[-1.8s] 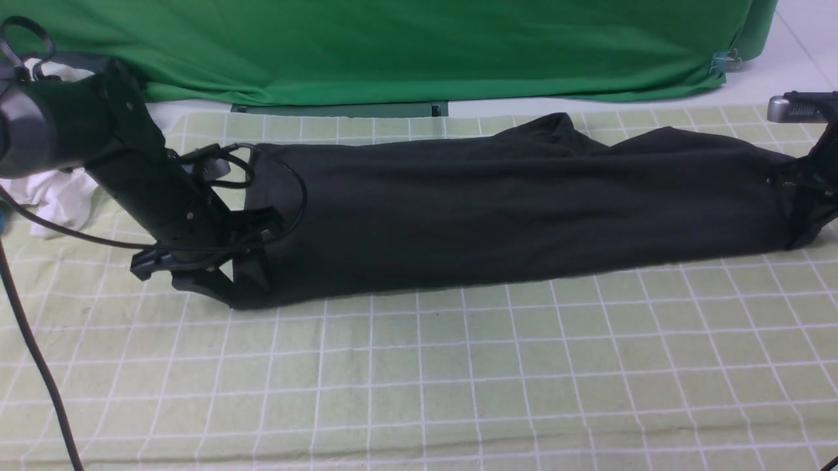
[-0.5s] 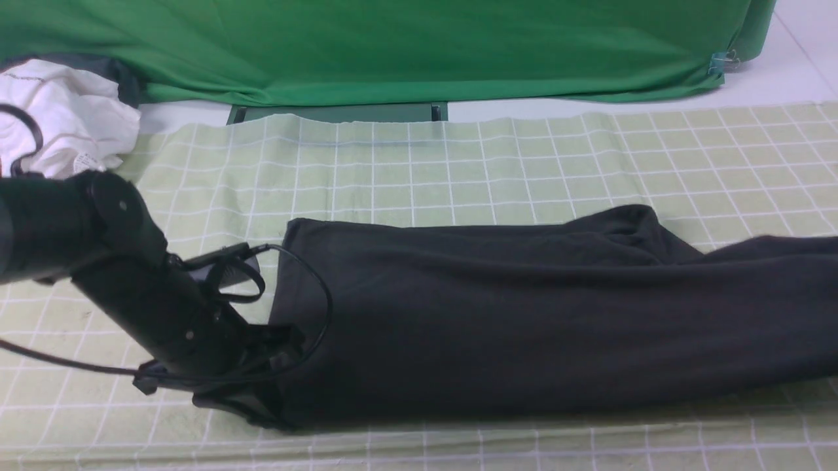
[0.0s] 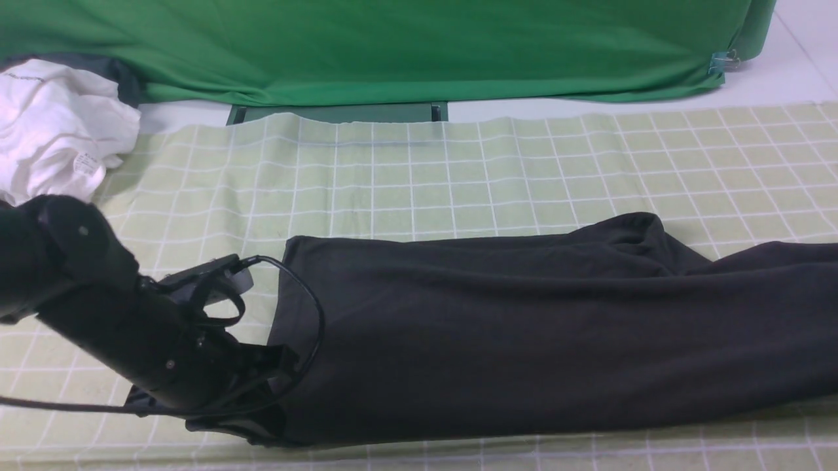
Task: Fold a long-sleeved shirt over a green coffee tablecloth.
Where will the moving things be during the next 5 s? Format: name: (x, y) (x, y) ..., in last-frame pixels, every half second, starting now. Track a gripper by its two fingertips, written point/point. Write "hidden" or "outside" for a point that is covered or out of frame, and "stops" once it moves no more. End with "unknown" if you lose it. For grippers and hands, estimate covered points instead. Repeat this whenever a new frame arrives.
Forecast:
black long-sleeved shirt: (568, 335) (568, 336) (540, 331) (474, 330) (451, 335) stops
robot's left gripper: (271, 430)/(273, 429) (256, 438)/(280, 433) (198, 263)/(255, 262) (191, 148)/(222, 144) (164, 150)/(177, 148) (163, 150)/(178, 147) (161, 146)/(178, 143) (160, 146)/(179, 143) (145, 149)/(166, 148) (141, 144)/(163, 144) (141, 134)/(164, 133)
robot's right gripper: outside outside outside (501, 169)/(504, 169) (330, 324)/(332, 323) (284, 344)/(332, 325) (444, 222)/(454, 216) outside outside outside outside

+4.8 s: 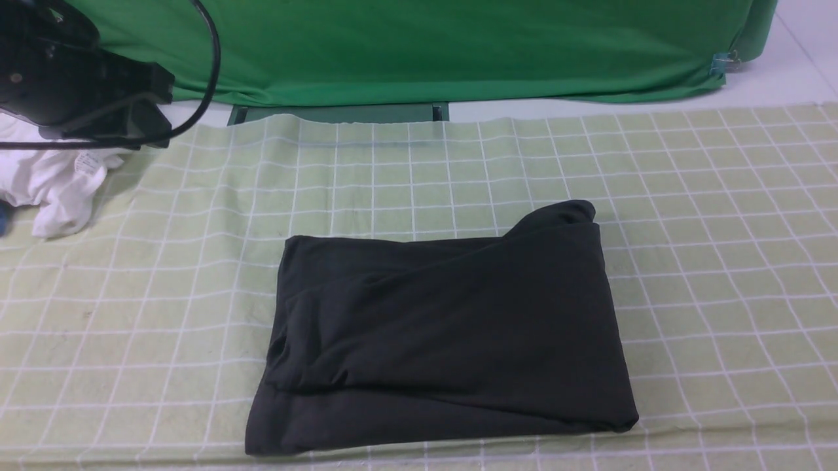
robot's left gripper: (139, 133)/(162, 133) (141, 136)/(165, 136) (132, 129)/(156, 129) (129, 117)/(154, 117) (130, 124)/(154, 125) (40, 75)/(58, 76) (47, 205)/(48, 205) (39, 306)/(41, 306) (4, 312)/(7, 312) (6, 379)/(8, 379) (12, 396)/(14, 395)

